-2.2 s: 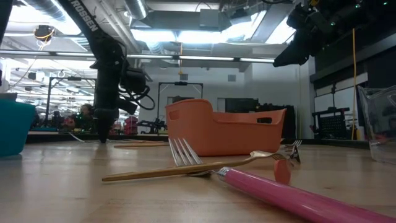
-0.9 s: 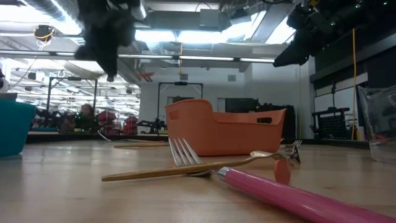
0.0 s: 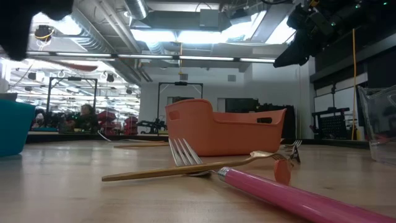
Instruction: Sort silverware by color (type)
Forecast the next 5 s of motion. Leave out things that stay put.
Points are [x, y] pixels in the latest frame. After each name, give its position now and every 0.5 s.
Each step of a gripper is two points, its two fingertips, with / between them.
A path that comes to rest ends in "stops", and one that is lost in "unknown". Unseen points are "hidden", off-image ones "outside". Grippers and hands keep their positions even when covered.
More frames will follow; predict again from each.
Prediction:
copper-handled fork: [30, 59] [19, 87] [15, 95] hidden hidden hidden hidden hidden hidden hidden hidden
robot's left gripper: [18, 62]/[19, 61] outside outside outside outside outside outside [21, 54]/[21, 50] [131, 52]/[132, 50] [146, 72]/[148, 72] [142, 98]/[143, 98]

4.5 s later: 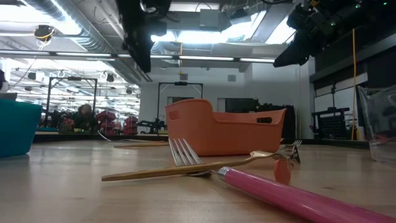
slim metal fork: [128, 140] [128, 140] [128, 140] [128, 140] [128, 140] [128, 140] [128, 141] [133, 131] [140, 114] [141, 95] [137, 62]
robot's left gripper: [146, 72]/[148, 72] [142, 98]/[143, 98] [136, 123]/[138, 123] [133, 134]/[135, 135] [126, 140]/[127, 141] [125, 142]/[126, 143] [125, 143]/[125, 143] [130, 138]/[130, 138] [138, 114]/[138, 114] [139, 94]/[139, 94] [135, 57]/[135, 57]

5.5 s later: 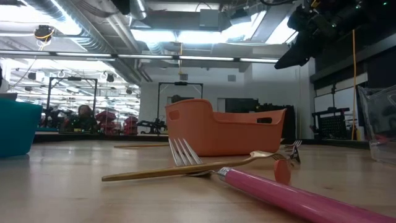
slim metal fork: [115, 13] [73, 26] [22, 56] [19, 85] [21, 97] [20, 105] hidden hidden hidden hidden hidden
robot's left gripper: [126, 14]/[126, 14] [78, 30]/[78, 30] [13, 62]/[13, 61] outside outside outside outside outside outside outside [31, 66]/[33, 62]
robot's right gripper: [277, 64]/[275, 67] [277, 64]/[275, 67] [277, 64]/[275, 67] [277, 64]/[275, 67] [277, 64]/[275, 67] [277, 64]/[275, 67] [277, 64]/[275, 67] [277, 64]/[275, 67] [277, 64]/[275, 67] [275, 62]/[274, 65] [265, 59]/[263, 61]

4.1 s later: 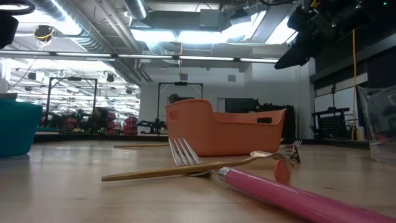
coral-handled fork: [282, 146] [282, 146] [282, 146] [282, 146] [282, 146] [282, 146] [282, 146] [282, 146] [284, 145] [283, 132] [275, 113]
robot's left gripper: outside outside [52, 67]/[55, 63] [106, 71]/[108, 68] [113, 73]/[116, 70] [114, 73]/[116, 70] [114, 73]/[117, 70] [115, 72]/[117, 70] [117, 71]/[119, 69] [117, 71]/[120, 69] [122, 69]/[125, 67]
robot's right gripper: [277, 64]/[275, 67] [274, 60]/[273, 62] [264, 67]/[262, 69] [273, 113]/[269, 112] [281, 136]/[276, 135] [286, 148]/[282, 147] [286, 151]/[284, 150] [286, 151]/[286, 151] [287, 149]/[287, 149] [286, 133]/[286, 133] [282, 114]/[282, 114]

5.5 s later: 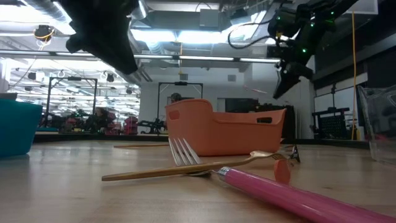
coral-handled fork: [266, 94] [243, 69] [233, 51] [222, 48] [212, 45] [202, 42] [200, 42] stops
robot's left gripper: [132, 73]/[135, 72] [150, 68]/[154, 67] [178, 53]/[182, 52] [192, 44]/[196, 43] [194, 41]/[197, 39] [198, 40]/[201, 38] [198, 40]/[202, 38] [199, 39]/[201, 38] stops
robot's right gripper: [274, 97]/[274, 97] [245, 72]/[245, 72] [234, 55]/[234, 55] [212, 44]/[212, 44] [202, 47]/[202, 47] [201, 46]/[201, 46] [200, 45]/[200, 45] [199, 44]/[199, 44] [199, 44]/[199, 44] [199, 46]/[199, 46] [198, 46]/[200, 50]

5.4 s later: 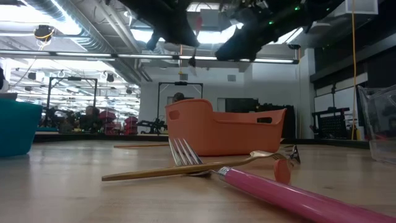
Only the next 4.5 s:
coral-handled fork: [196, 42] [140, 27] [71, 20] [29, 48] [11, 77] [7, 93] [6, 95] stops
robot's left gripper: [198, 43]/[198, 43] [156, 30]/[156, 30] [84, 23]/[84, 23] [16, 58]/[16, 58] outside outside outside outside outside outside
robot's right gripper: [216, 55]/[218, 58] [226, 58]/[226, 60] stops

